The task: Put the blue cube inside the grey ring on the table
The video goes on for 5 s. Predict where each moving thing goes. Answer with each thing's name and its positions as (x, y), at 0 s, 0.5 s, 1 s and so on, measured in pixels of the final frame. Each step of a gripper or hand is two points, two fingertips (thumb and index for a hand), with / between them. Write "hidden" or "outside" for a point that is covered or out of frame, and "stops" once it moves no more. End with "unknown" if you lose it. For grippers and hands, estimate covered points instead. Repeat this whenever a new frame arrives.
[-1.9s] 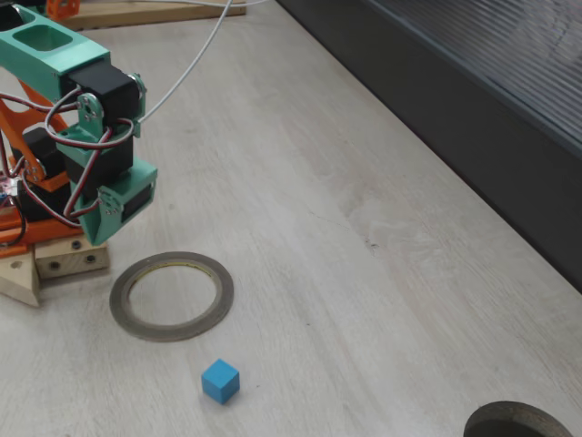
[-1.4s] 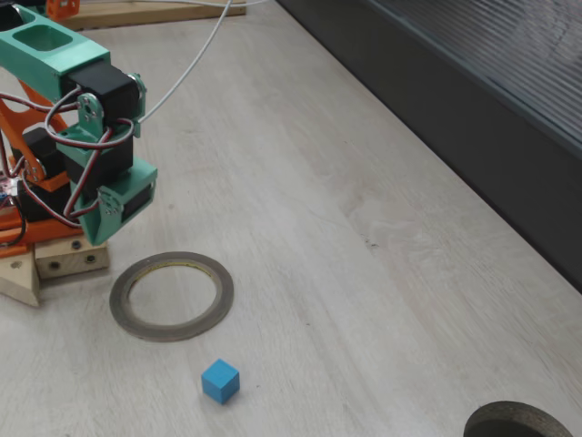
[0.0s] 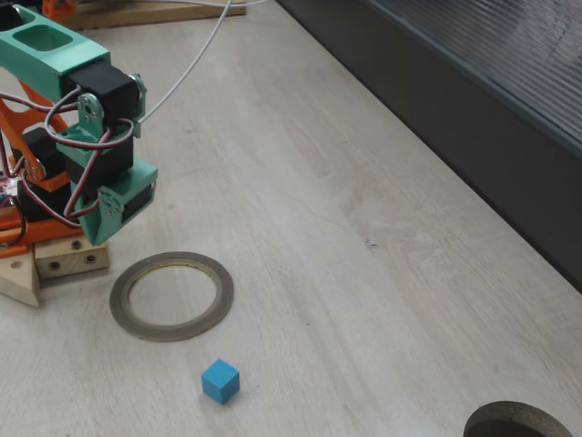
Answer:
hand on the left: outside outside outside outside outside outside outside outside (47, 5)/(43, 15) (65, 9)/(68, 27) (80, 13)/(89, 37)
hand on the right: outside outside outside outside (113, 1)/(121, 11) (105, 5)/(114, 19) (107, 14)/(116, 29) (100, 12)/(111, 28) (94, 8)/(105, 25) (96, 5)/(103, 25) (99, 4)/(103, 26)
gripper: (116, 248)/(115, 249) (102, 257)/(100, 258) (91, 262)/(89, 262) (117, 292)/(116, 293) (189, 336)/(187, 337) (205, 353)/(204, 354) (227, 384)/(225, 386) (212, 420)/(211, 422) (204, 426)/(202, 427) (204, 426)/(202, 427) (204, 427)/(190, 435)

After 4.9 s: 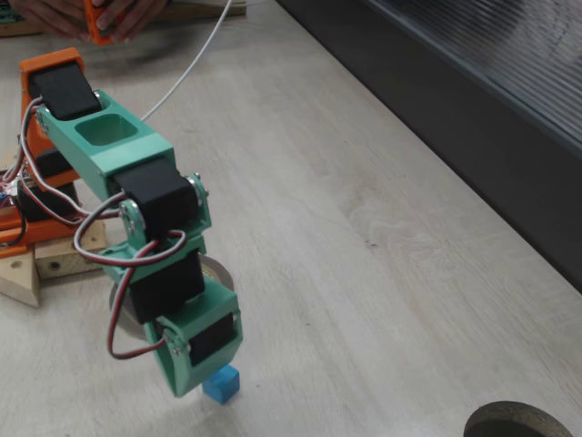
hand on the left: (80, 13)/(88, 36) (82, 16)/(92, 39) (85, 20)/(94, 43) (85, 20)/(93, 42) (84, 17)/(92, 36) (86, 21)/(95, 39) (92, 23)/(102, 43) (98, 25)/(113, 48) (98, 27)/(115, 53) (91, 29)/(107, 56) (91, 28)/(107, 54)
hand on the right: (98, 3)/(102, 25) (103, 7)/(107, 29) (107, 10)/(112, 33) (110, 9)/(114, 34) (110, 6)/(112, 35) (109, 8)/(114, 35) (115, 12)/(121, 42) (114, 14)/(121, 48) (105, 14)/(111, 44) (98, 15)/(105, 45) (98, 12)/(105, 45)
gripper: (204, 426)/(199, 429) (183, 397)/(144, 421) (185, 396)/(146, 421) (184, 396)/(146, 421) (184, 396)/(145, 421) (182, 391)/outside (183, 392)/outside (208, 377)/(150, 425) (206, 377)/(147, 425) (206, 378)/(147, 425) (195, 388)/(144, 425)

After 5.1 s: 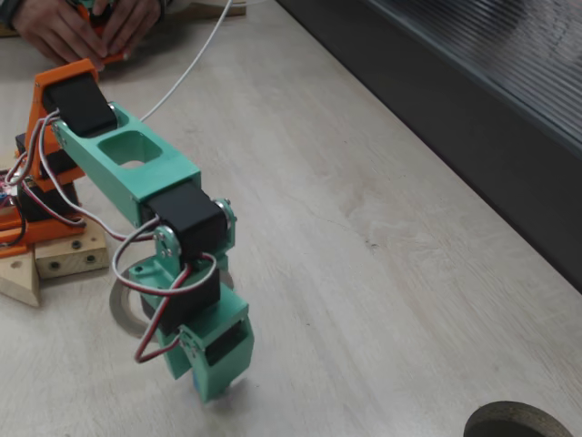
blue cube: (212, 379) (206, 372) (198, 366) (197, 365) (196, 365) (200, 348) (179, 320) (167, 280) (185, 249) (148, 244) (155, 258)
hand on the left: (91, 27)/(106, 54) (89, 27)/(105, 55) (88, 27)/(103, 55) (44, 4)/(53, 17) outside outside outside outside outside outside outside
hand on the right: (98, 11)/(105, 46) (96, 11)/(104, 46) (97, 6)/(103, 40) (100, 7)/(103, 40) (102, 20)/(107, 34) (103, 7)/(116, 15) (99, 2)/(109, 7) outside outside (95, 4)/(100, 15) (96, 5)/(96, 17)
gripper: (195, 388)/(153, 419) (194, 388)/(163, 411) (195, 388)/(177, 401) (194, 388)/(178, 400) (193, 388)/(176, 400) (201, 379)/(184, 392) (187, 355)/(170, 366) (161, 303)/(145, 313) (190, 266)/(180, 277) (154, 254)/(145, 265) (161, 270)/(152, 281)

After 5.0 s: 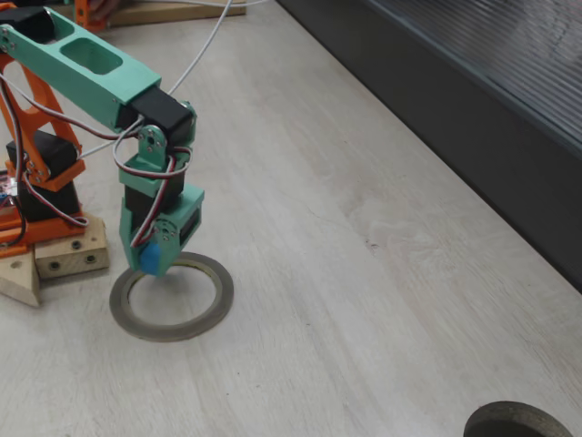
blue cube: (155, 258) (173, 267) (176, 269) (175, 269) (175, 269) (178, 276) stops
hand on the right: (96, 5)/(96, 17) (101, 7)/(102, 23) (100, 7)/(102, 23) (99, 7)/(102, 22) (98, 8)/(102, 23) (98, 10)/(104, 24) (101, 6)/(108, 17) outside outside outside outside
gripper: (161, 270)/(152, 281) (185, 283)/(177, 294) (186, 284)/(177, 295) (183, 283)/(174, 294) (183, 283)/(174, 294) (175, 279)/(153, 307) (169, 277)/(141, 310) (176, 263)/(148, 296) (162, 235)/(132, 267) (161, 234)/(131, 266) (161, 234)/(151, 244)

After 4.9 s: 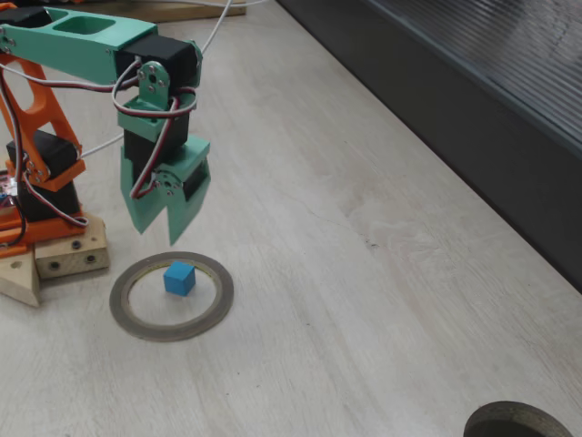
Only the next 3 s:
gripper: (161, 234)/(141, 256) (161, 233)/(160, 234) (158, 233)/(157, 234) (128, 226)/(127, 227) (113, 225)/(112, 226) stops

